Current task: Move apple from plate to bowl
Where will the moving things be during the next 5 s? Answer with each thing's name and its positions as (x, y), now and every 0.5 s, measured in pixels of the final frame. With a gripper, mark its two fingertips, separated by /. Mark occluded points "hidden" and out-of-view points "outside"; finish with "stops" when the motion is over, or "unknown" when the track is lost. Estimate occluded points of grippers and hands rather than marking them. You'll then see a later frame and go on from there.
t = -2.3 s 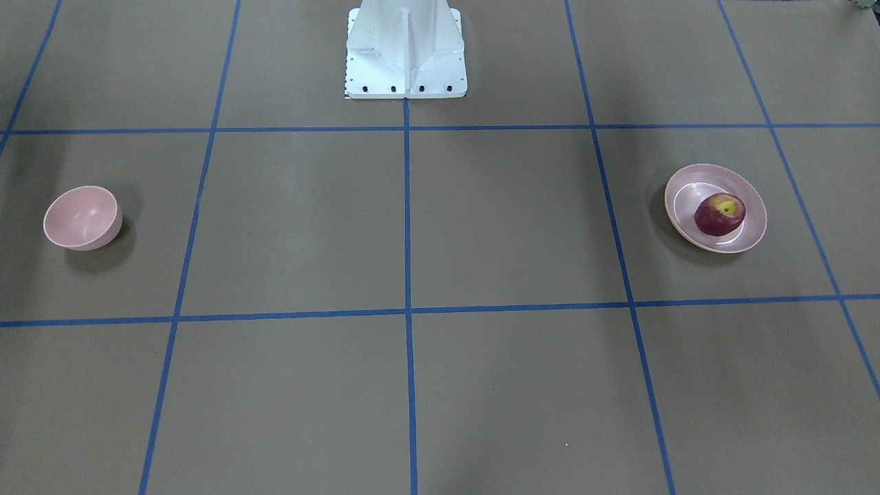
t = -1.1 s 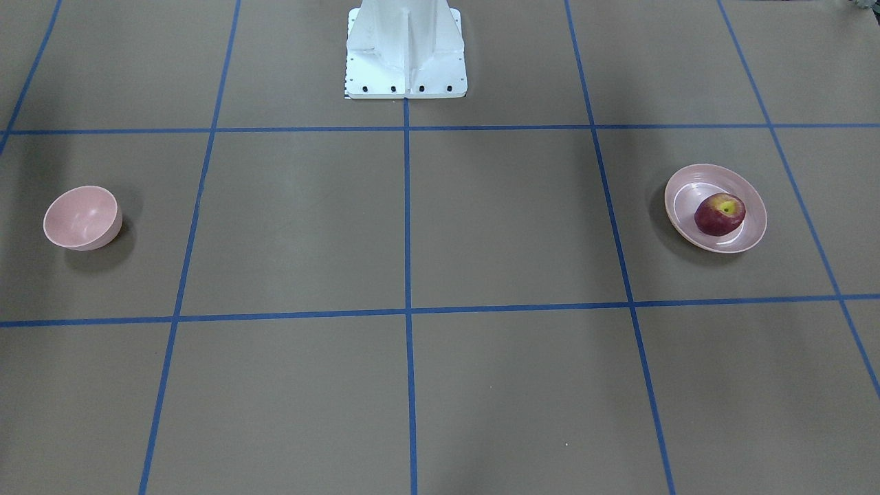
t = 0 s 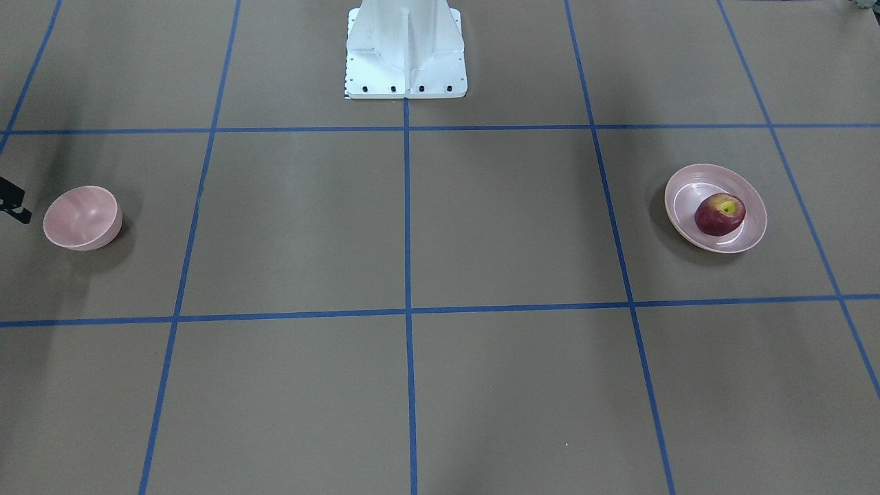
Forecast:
small pink bowl: (83, 219) (79, 220) (76, 221) (124, 224) (171, 227) (261, 219) (365, 206) (397, 208) (406, 213) stops
robot's right gripper: (28, 221)/outside (54, 228)/(14, 237) (53, 231)/(41, 233) (59, 228)/(57, 229) (129, 234)/(127, 235) (246, 233)/(244, 233) (344, 207)/(342, 207) (384, 209)/(382, 209) (386, 212)/(378, 212) (400, 211)/(363, 211) (345, 237)/(290, 239)

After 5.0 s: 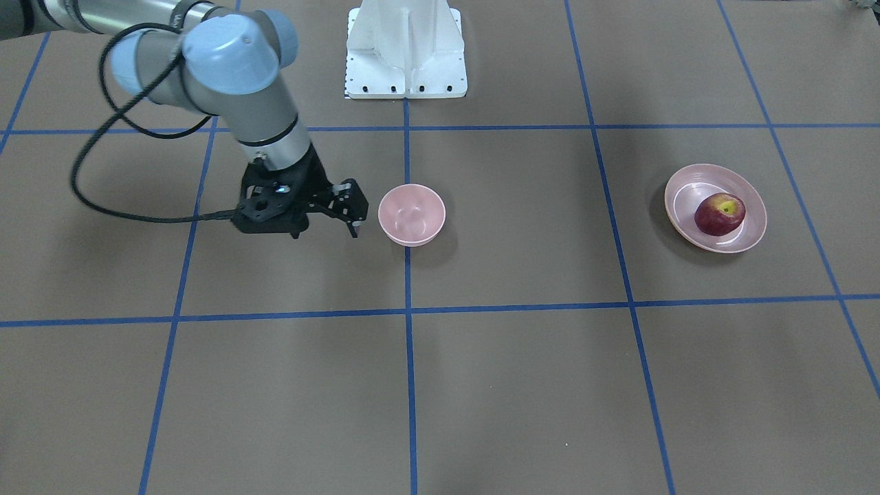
red apple: (720, 214) (720, 214) (720, 214) (720, 214) (720, 214) (720, 214) (720, 214) (719, 213) (717, 211) (666, 204) (598, 196)
robot's left gripper: outside outside (879, 209)/(826, 191) (819, 214)/(770, 193) (764, 217)/(718, 199) (748, 219)/(702, 202) (746, 223)/(701, 208) (740, 226)/(696, 212) (732, 224)/(694, 212) (711, 206)/(672, 193) (613, 196)/(572, 190)
robot's right gripper: (355, 233)/(301, 235) (154, 269)/(87, 279) outside outside outside stops

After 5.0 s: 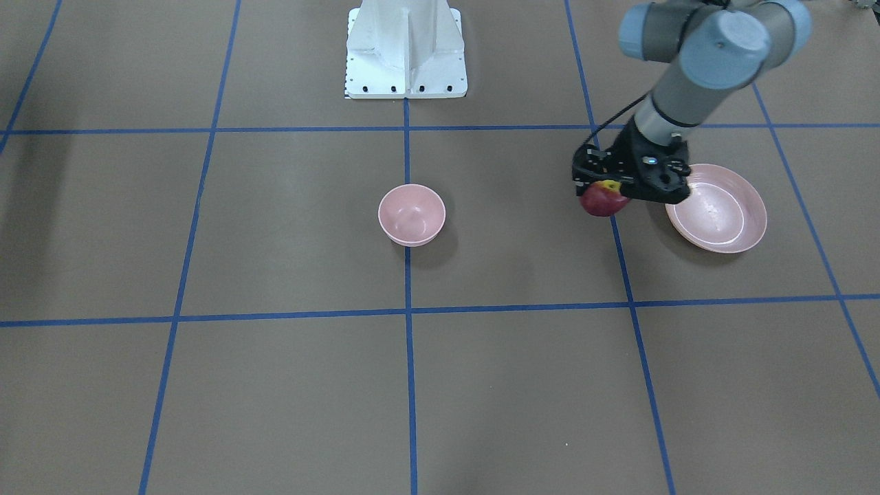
red apple: (605, 195) (510, 202) (417, 209) (413, 212) stops
robot's left gripper: (624, 198)/(583, 191) (488, 178)/(446, 179) (438, 202)/(396, 205) (433, 208)/(393, 211) (433, 203)/(389, 205) (432, 199)/(385, 200) (490, 192)/(441, 189) (627, 191)/(575, 185) (788, 172)/(732, 166) outside/(843, 144) outside

